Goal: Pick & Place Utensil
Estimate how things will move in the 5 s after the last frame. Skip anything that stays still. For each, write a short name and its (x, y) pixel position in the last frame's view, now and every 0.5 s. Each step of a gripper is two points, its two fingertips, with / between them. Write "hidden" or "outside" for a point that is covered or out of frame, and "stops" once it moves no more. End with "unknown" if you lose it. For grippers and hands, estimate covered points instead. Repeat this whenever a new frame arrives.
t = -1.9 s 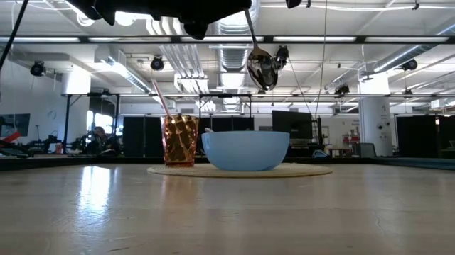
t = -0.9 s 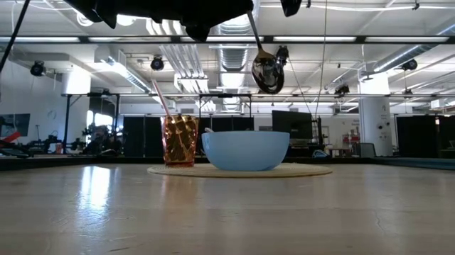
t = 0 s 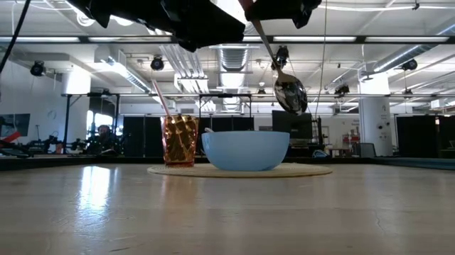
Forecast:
metal spoon with reddish handle: (274, 57) (292, 41) (301, 40) (297, 66) (291, 88) (280, 109) (268, 119) (265, 125) (264, 129) (264, 132) (264, 136)
utensil with pale handle: (229, 147) (229, 147) (229, 147) (229, 147) (229, 147) (229, 147) (229, 147) (229, 147) (239, 147) stops
robot's left gripper: (239, 33)/(240, 25) (226, 33)/(226, 24) stops
robot's right gripper: (246, 17)/(246, 17) (266, 8)/(266, 8) (285, 7)/(285, 7) (290, 37)/(290, 37) (295, 64)/(295, 64) (283, 89)/(283, 89) (269, 102)/(269, 102) (268, 108)/(268, 108) (267, 114)/(267, 114) (267, 119)/(269, 120) (267, 120)/(271, 122)

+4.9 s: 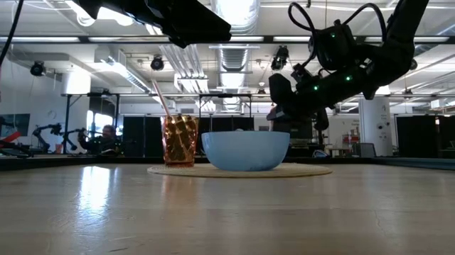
metal spoon with reddish handle: (264, 135) (263, 138) (254, 143) (247, 147) stops
robot's left gripper: (226, 33)/(226, 25) (226, 33)/(226, 25) (226, 33)/(226, 26) (217, 32)/(215, 25) (197, 41)/(193, 34) (168, 18)/(161, 7) outside (128, 12)/outside (119, 25)/(106, 14) (117, 37)/(104, 27) (122, 62)/(112, 56)
robot's right gripper: (267, 119)/(270, 121) (267, 123)/(272, 125) (267, 124)/(275, 128) (266, 123)/(276, 128) (267, 117)/(278, 123) (270, 70)/(275, 81) (297, 18)/(294, 34) outside/(314, 6) outside outside/(343, 8) outside

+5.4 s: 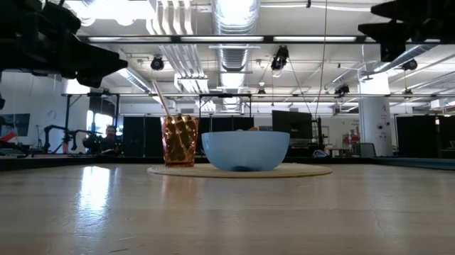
robot's left gripper: (124, 69)/(117, 63) (117, 66)/(116, 65) (114, 77)/(114, 77) (118, 74)/(118, 74) stops
robot's right gripper: (371, 11)/(359, 27) (362, 40)/(352, 54) (358, 56)/(350, 66) (359, 71)/(350, 82) stops

